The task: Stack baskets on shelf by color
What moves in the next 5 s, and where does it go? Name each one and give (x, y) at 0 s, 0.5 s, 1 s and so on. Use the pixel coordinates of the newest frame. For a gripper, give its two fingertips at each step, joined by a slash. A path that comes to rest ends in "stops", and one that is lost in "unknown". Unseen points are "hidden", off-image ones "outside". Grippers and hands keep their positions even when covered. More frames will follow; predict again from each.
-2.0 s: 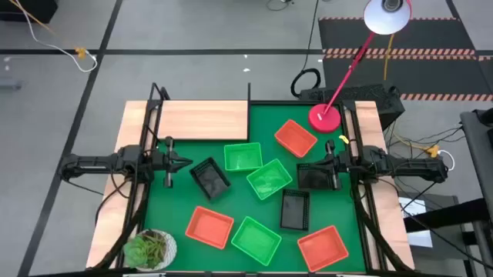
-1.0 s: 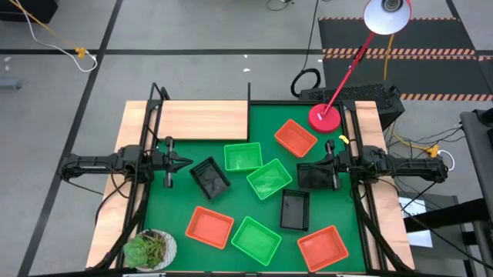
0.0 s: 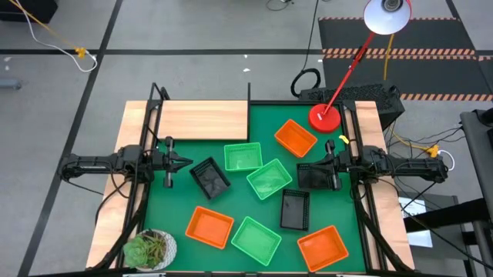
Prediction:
robot's left gripper: (193, 162)/(193, 163) (193, 162)/(193, 163) (193, 162)/(193, 163) (193, 162)/(193, 163) (193, 162)/(193, 163) (193, 162)/(193, 163) (192, 160)/(192, 162) (184, 154)/(183, 155) (181, 139)/(181, 141) (204, 156)/(204, 157) (211, 162)/(211, 163)
robot's right gripper: (309, 168)/(309, 168) (309, 168)/(309, 168) (309, 168)/(309, 168) (309, 168)/(309, 168) (316, 157)/(316, 157) (320, 142)/(320, 142) (302, 133)/(302, 133) (291, 144)/(291, 144) (288, 151)/(288, 151) stops

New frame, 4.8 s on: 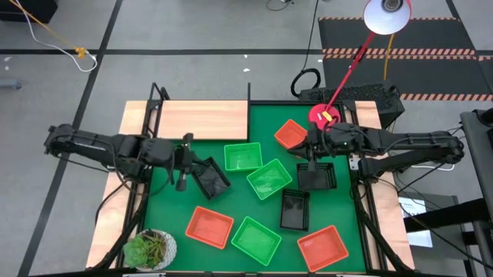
black plastic basket: (210, 178) (210, 178) (210, 178) (210, 178) (209, 177) (209, 176) (209, 174) (209, 174) (211, 174) (210, 174) (203, 164)
robot's left gripper: (211, 164)/(211, 165) (213, 163)/(213, 165) (213, 159)/(213, 161) (225, 169)/(226, 177) (223, 186)/(224, 194) (222, 193)/(225, 200) (222, 191)/(225, 198) (221, 185)/(223, 193) (216, 185)/(219, 192) (217, 192)/(217, 194) (200, 179)/(200, 180)
robot's right gripper: (287, 151)/(287, 151) (279, 154)/(279, 154) stops

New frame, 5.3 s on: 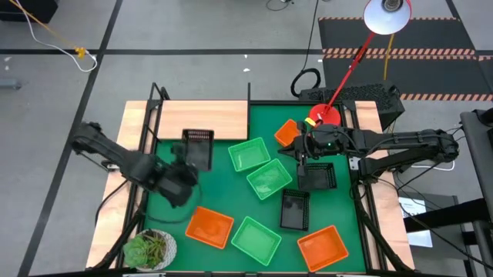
black plastic basket: (197, 150) (187, 126) (184, 125) (179, 119) (177, 115) stops
robot's left gripper: (192, 167)/(192, 168) (183, 145)/(183, 145) (182, 141)/(182, 141) (179, 134)/(179, 135) (177, 129)/(177, 130) (174, 127)/(174, 129) (174, 131)/(174, 133) (172, 128)/(172, 130) (172, 128)/(172, 130) (171, 126)/(171, 130) (173, 119)/(175, 127)

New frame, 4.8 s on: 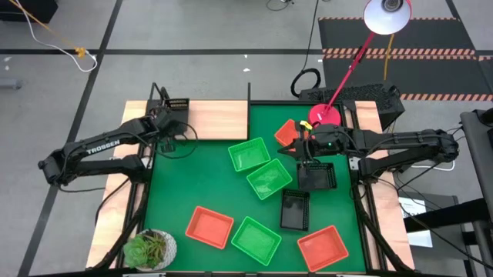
robot's left gripper: (172, 122)/(173, 129) (177, 123)/(181, 130) (187, 138)/(189, 139) (180, 133)/(180, 134) (175, 131)/(175, 131) (174, 131)/(174, 131) (181, 133)/(181, 133) (195, 137)/(196, 138) (203, 144)/(203, 144) stops
robot's right gripper: (277, 151)/(277, 151) (276, 149)/(276, 149) (263, 149)/(263, 149) (261, 150)/(261, 150) (261, 150)/(261, 150) (261, 150)/(261, 150) (261, 143)/(261, 143) (251, 158)/(251, 156) (255, 161)/(255, 158) (233, 176)/(233, 169) (229, 174)/(230, 165)

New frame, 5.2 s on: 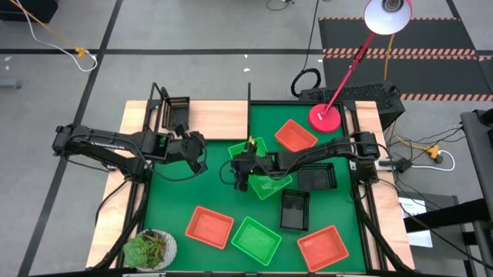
green plastic basket: (249, 155) (247, 157) (246, 162) (246, 164) (246, 164) (244, 165) (239, 168) (229, 149) (213, 107) (198, 101) (201, 107)
robot's left gripper: (207, 144)/(207, 145) (207, 146)/(207, 147) (208, 150)/(208, 150) (208, 151)/(209, 151) (209, 150)/(209, 151) (208, 150)/(209, 151) (208, 159)/(208, 160) (196, 158)/(196, 159) (194, 153)/(194, 154) (192, 150)/(192, 151) (191, 149)/(192, 150)
robot's right gripper: (229, 169)/(232, 162) (232, 173)/(235, 167) (240, 188)/(240, 183) (236, 181)/(238, 173) (232, 182)/(234, 174) (235, 179)/(235, 178) (238, 188)/(238, 187) (229, 160)/(229, 160) (216, 119)/(216, 119) (199, 108)/(199, 108) (203, 121)/(203, 120)

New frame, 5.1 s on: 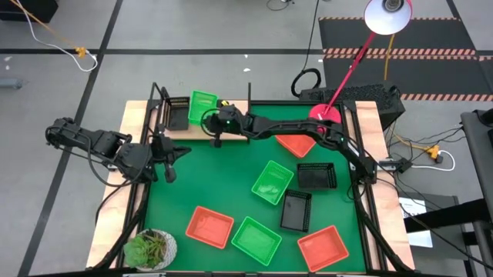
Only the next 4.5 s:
robot's left gripper: (191, 149)/(192, 150) (192, 148)/(193, 149) (193, 148)/(193, 149) (193, 148)/(193, 149) (193, 148)/(193, 149) (196, 143)/(196, 143) (221, 132)/(221, 133) (229, 129)/(230, 129) (225, 125)/(225, 126) (224, 125)/(224, 126)
robot's right gripper: (203, 121)/(203, 120) (205, 126)/(205, 126) (206, 128)/(207, 127) (207, 128)/(207, 126) (206, 128)/(206, 126) (229, 136)/(230, 133) (257, 139)/(257, 136) (270, 132)/(271, 130) stops

